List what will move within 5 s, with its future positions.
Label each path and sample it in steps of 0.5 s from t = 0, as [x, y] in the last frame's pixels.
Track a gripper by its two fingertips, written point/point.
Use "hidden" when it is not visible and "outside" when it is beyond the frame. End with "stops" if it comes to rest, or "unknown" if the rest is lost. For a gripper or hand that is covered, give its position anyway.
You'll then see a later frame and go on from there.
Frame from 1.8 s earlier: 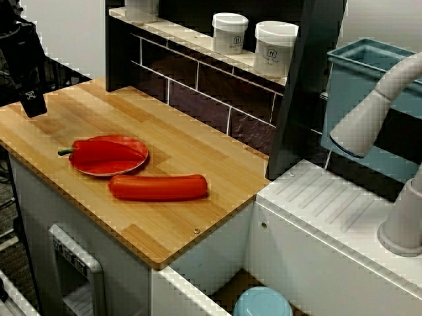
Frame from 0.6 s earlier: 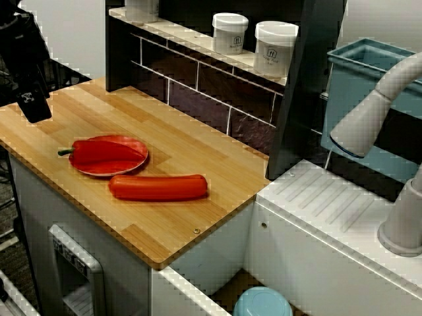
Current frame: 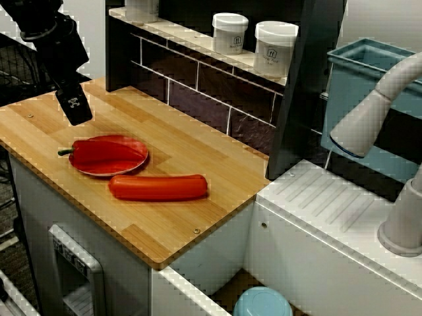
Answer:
red chili pepper: [104, 152] [104, 152] [99, 150] [96, 150] [92, 141] [80, 106] [70, 65] [78, 72] [83, 85] [82, 104] [83, 110]
red plate: [109, 155] [109, 155] [108, 153] [104, 152] [100, 152] stops
black robot gripper: [82, 121]/[80, 98] [88, 143]/[86, 118] [98, 163]/[94, 137] [99, 168]/[96, 146] [92, 154]/[91, 138] [81, 120]/[80, 103] [73, 76]/[73, 62] [81, 84]/[81, 71] [86, 97]/[85, 84] [89, 108]/[87, 93] [89, 106]/[87, 90]

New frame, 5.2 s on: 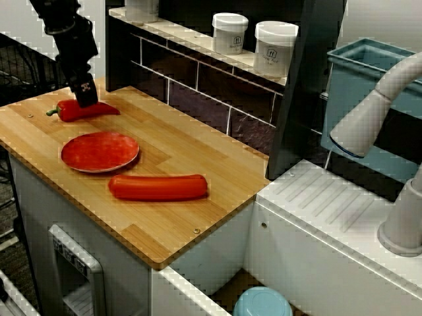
red sausage: [158, 188] [158, 188] [158, 188] [158, 188] [158, 188] [158, 188] [158, 188] [158, 184] [151, 170] [133, 133] [111, 88]
black robot gripper: [89, 105]/[86, 88] [86, 105]/[84, 86] [88, 124]/[86, 101] [102, 142]/[99, 115] [115, 152]/[111, 124] [131, 167]/[128, 138] [140, 190]/[137, 160] [142, 199]/[139, 172] [134, 187]/[133, 167] [117, 149]/[115, 129] [96, 103]/[94, 84]

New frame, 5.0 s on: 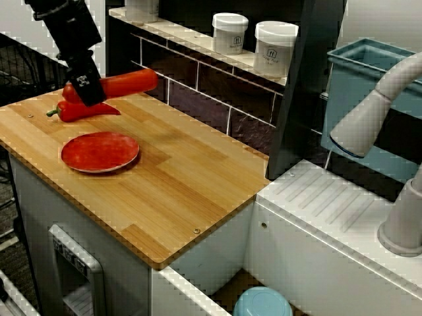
red sausage: [111, 88] [101, 109] [101, 132] [106, 145] stops
black robot gripper: [96, 103]/[94, 84] [87, 126]/[86, 106] [85, 145]/[84, 124] [86, 146]/[83, 121] [76, 120]/[75, 97] [66, 101]/[66, 82] [74, 105]/[73, 87] [82, 112]/[80, 96] [82, 113]/[80, 103] [81, 111]/[79, 103] [71, 103]/[71, 97]

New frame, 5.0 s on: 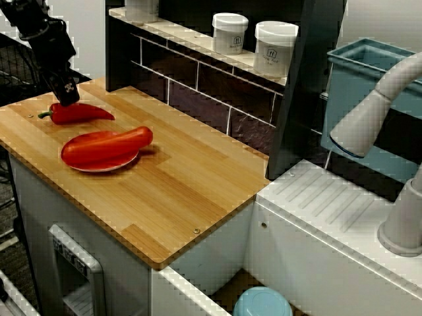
red chili pepper: [77, 113] [77, 113] [77, 113] [77, 113] [77, 113] [77, 113] [77, 111] [75, 107] [73, 91] [72, 69] [84, 69]
black robot gripper: [71, 103]/[71, 97] [68, 90]/[68, 75] [64, 93]/[64, 76] [58, 103]/[59, 85] [63, 107]/[63, 90] [73, 115]/[71, 99] [76, 119]/[74, 104] [75, 115]/[73, 102] [71, 99]/[70, 87] [70, 75]/[69, 64] [81, 76]/[80, 63]

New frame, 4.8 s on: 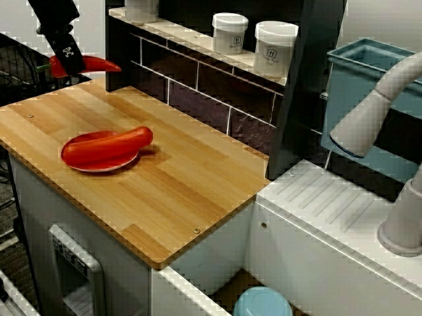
red chili pepper: [79, 66] [92, 74] [105, 96] [117, 127] [125, 162] [132, 170] [138, 178] stops
black robot gripper: [76, 72]/[76, 61] [89, 82]/[87, 68] [100, 105]/[98, 89] [111, 137]/[109, 120] [117, 171]/[116, 154] [128, 180]/[126, 162] [138, 188]/[136, 170] [125, 162]/[122, 142] [111, 136]/[108, 113] [106, 133]/[103, 109] [106, 151]/[102, 126]

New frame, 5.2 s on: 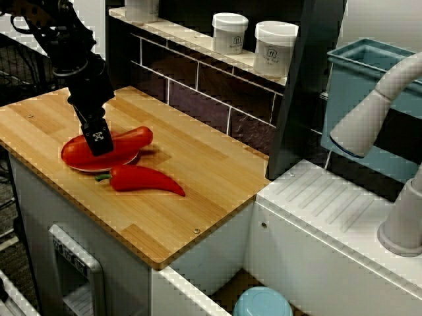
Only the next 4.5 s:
red sausage: [107, 147] [108, 146] [105, 145] [98, 123] [87, 99] [83, 76] [86, 56] [95, 50] [105, 52] [114, 55]
black robot gripper: [103, 153]/[100, 128] [106, 164]/[102, 138] [104, 163]/[101, 143] [95, 140]/[93, 120] [84, 115]/[83, 96] [81, 91]/[79, 73] [84, 71]/[83, 53] [92, 67]/[90, 48] [101, 72]/[98, 50] [109, 76]/[105, 53]

